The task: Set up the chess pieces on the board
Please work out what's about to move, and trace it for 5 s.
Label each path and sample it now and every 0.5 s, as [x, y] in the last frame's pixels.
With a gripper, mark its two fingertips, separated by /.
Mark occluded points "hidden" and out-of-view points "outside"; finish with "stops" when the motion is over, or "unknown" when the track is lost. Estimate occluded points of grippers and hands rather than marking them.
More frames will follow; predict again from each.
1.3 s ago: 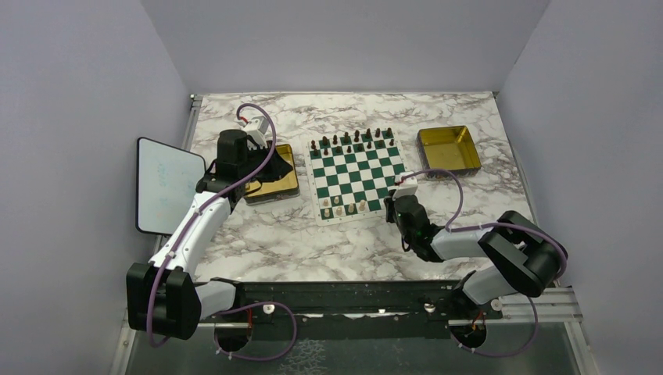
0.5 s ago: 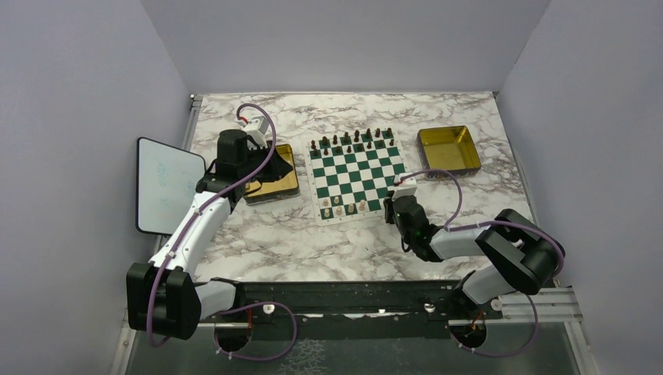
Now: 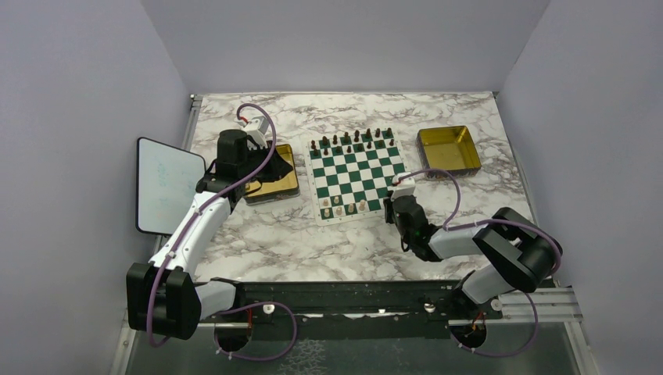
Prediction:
robot's left gripper: [290, 167]/[292, 167] [290, 167]/[292, 167] [290, 167]/[292, 167] [290, 167]/[292, 167] [298, 169]/[300, 169] [329, 183]/[330, 185] [333, 194]/[333, 197] [333, 198]/[334, 202] [334, 200]/[334, 203] [332, 192]/[336, 211] [321, 183]/[336, 208]
robot's right gripper: [385, 199]/[388, 199] [384, 198]/[387, 197] [384, 197]/[387, 197] [383, 199]/[389, 198] [375, 189]/[396, 184] [360, 165]/[374, 160] [336, 190]/[343, 185] [333, 199]/[340, 196] [331, 199]/[335, 198] [336, 195]/[338, 195] [369, 178]/[371, 178]

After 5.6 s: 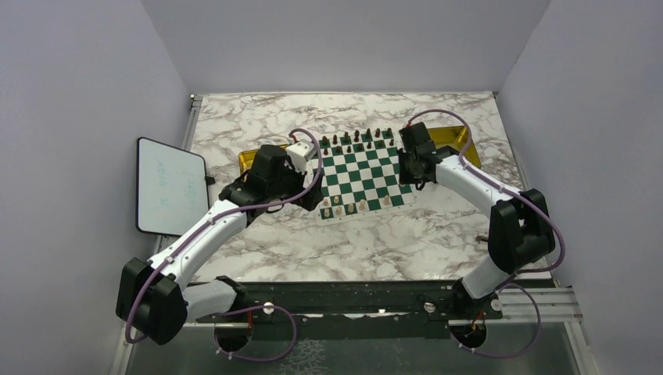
robot's left gripper: [299, 183]/[324, 197] [288, 179]/[315, 191] [288, 179]/[315, 192] [288, 180]/[315, 192] [283, 179]/[311, 190] [257, 173]/[278, 174] [262, 168]/[274, 169] [268, 158]/[277, 161] [270, 159]/[278, 163] [272, 163]/[280, 166] [273, 170]/[280, 173]
robot's right gripper: [402, 181]/[404, 181] [404, 181]/[406, 181] [406, 183]/[409, 183] [404, 183]/[410, 183] [400, 179]/[416, 180] [391, 173]/[404, 173] [381, 180]/[391, 179] stops

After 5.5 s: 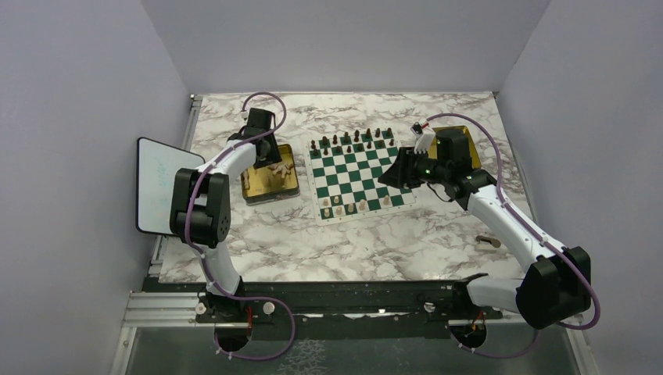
light wooden chess piece: [278, 167] [278, 167] [278, 167] [278, 167] [278, 167] [288, 169] [306, 173] [324, 177] hidden hidden hidden
robot's left gripper: [265, 164]/[276, 161] [264, 159]/[271, 155] [267, 163]/[272, 159] [269, 167]/[274, 164] [273, 166]/[276, 164] [272, 150]/[274, 149] [291, 152]/[293, 153] [325, 174]/[326, 177] [328, 185]/[329, 188] stops
robot's right gripper: [379, 179]/[389, 178] [379, 179]/[389, 178] [379, 179]/[389, 178] [379, 179]/[389, 178] [379, 179]/[389, 178] [380, 177]/[390, 177] [379, 174]/[388, 175] [361, 175]/[369, 176] [333, 181]/[341, 182] [327, 183]/[332, 184] [330, 187]/[330, 187]

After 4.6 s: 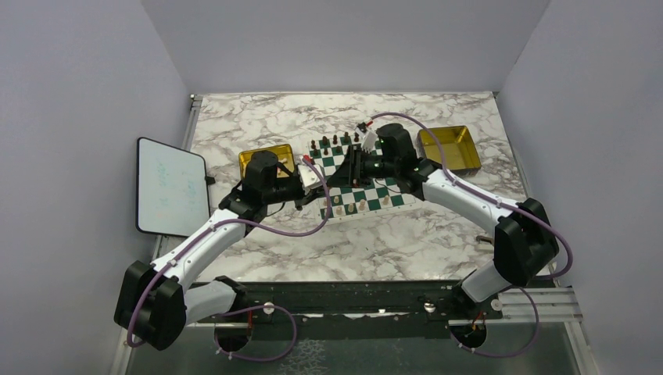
robot's left gripper: [329, 187]/[330, 190] [326, 185]/[330, 196] [315, 174]/[328, 203] [298, 171]/[321, 192] [279, 174]/[307, 189] stops
robot's right gripper: [326, 184]/[331, 185] [331, 187]/[331, 188] [356, 175]/[357, 175] [395, 185]/[396, 184] [402, 193]/[402, 193] [401, 196]/[402, 196] [401, 197]/[401, 197] [399, 195]/[400, 195] [396, 195]/[400, 195] [392, 194]/[404, 193] [411, 180]/[414, 180]

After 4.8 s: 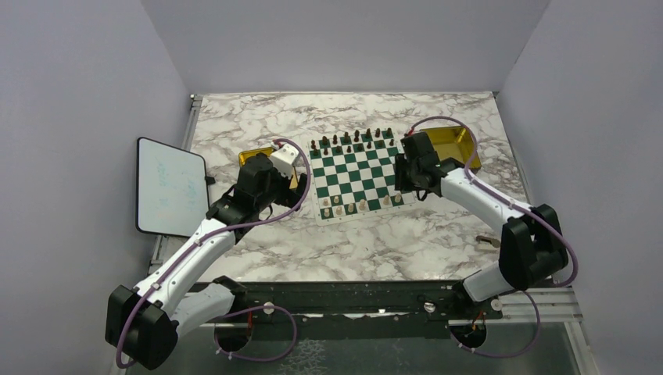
robot's left gripper: [277, 176]/[305, 190] [280, 176]/[307, 190] [280, 174]/[307, 189] [280, 174]/[307, 189] [280, 175]/[307, 189] [280, 175]/[307, 189] [280, 175]/[307, 189] [277, 179]/[304, 191] [258, 164]/[280, 165] [264, 164]/[273, 165] [270, 164]/[276, 165]
robot's right gripper: [397, 185]/[410, 184] [414, 192]/[415, 192] [411, 204]/[412, 204] [410, 201]/[411, 201] [410, 204]/[410, 204] [409, 205]/[409, 205] [409, 206]/[409, 206] [410, 200]/[413, 200] [400, 182]/[412, 183] [396, 181]/[407, 181] [395, 181]/[405, 180]

